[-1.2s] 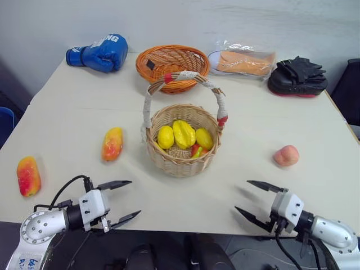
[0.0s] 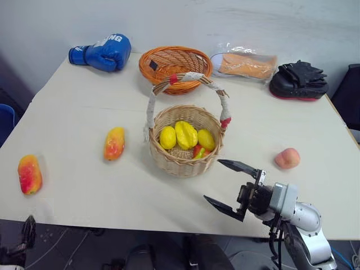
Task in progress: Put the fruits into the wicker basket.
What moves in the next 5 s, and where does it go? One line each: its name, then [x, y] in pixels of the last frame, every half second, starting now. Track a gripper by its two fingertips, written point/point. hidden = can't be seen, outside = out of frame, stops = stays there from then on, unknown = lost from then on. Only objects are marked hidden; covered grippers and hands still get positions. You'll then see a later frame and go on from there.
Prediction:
large red-yellow mango: [30, 174] [42, 166] [55, 157] [68, 148] [160, 125] [187, 141] [196, 146] stops
small yellow-orange mango: [114, 143] [116, 143] [116, 143] [117, 142] [117, 143] [115, 143] [120, 142] [120, 142] [122, 140] [134, 139] [155, 139]
pink peach: [287, 159] [289, 160] [291, 161] [292, 162] [294, 161] [291, 160] [296, 163] stops
left gripper: [31, 215]/[27, 222] [35, 202]/[38, 207] [48, 175]/[60, 181] [61, 148]/[83, 154] [153, 123]/[171, 137] [141, 130]/[155, 152] [42, 171]/[66, 177] [78, 143]/[101, 149] [114, 130]/[131, 139] [128, 134]/[140, 147] [144, 131]/[153, 152]
right gripper: [217, 160]/[204, 195] [222, 156]/[205, 189] [227, 153]/[208, 182] [233, 150]/[211, 175] [250, 144]/[221, 166] [233, 152]/[209, 178] [217, 158]/[201, 192] [216, 164]/[201, 197] [217, 164]/[201, 196] [232, 162]/[213, 191] [269, 161]/[243, 183]

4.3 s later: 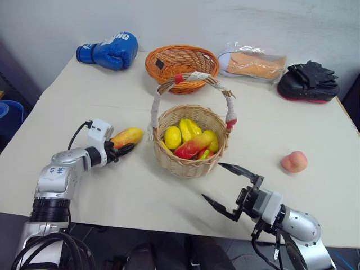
small yellow-orange mango: [125, 138] [146, 139] [167, 139] [180, 139] [178, 139] [179, 139] [177, 139] [174, 139] [177, 139] [176, 138] [174, 136]
pink peach: [294, 162] [295, 162] [295, 161] [296, 162] [294, 159] [295, 159] [282, 156] [258, 149] [187, 132] [187, 151] [186, 149]
left gripper: [121, 136]/[135, 145] [138, 132]/[148, 150] [154, 129]/[161, 155] [148, 137]/[151, 169] [147, 143]/[151, 173] [155, 143]/[159, 175] [157, 144]/[162, 175] [155, 145]/[160, 175] [146, 142]/[155, 169] [143, 141]/[153, 168] [145, 133]/[156, 161]
right gripper: [218, 163]/[201, 194] [254, 161]/[231, 186] [290, 160]/[260, 179] [333, 171]/[299, 183] [339, 151]/[309, 163] [314, 146]/[293, 153] [285, 143]/[268, 154] [252, 133]/[240, 151] [183, 110]/[168, 133] [234, 132]/[224, 157] [223, 111]/[214, 132]

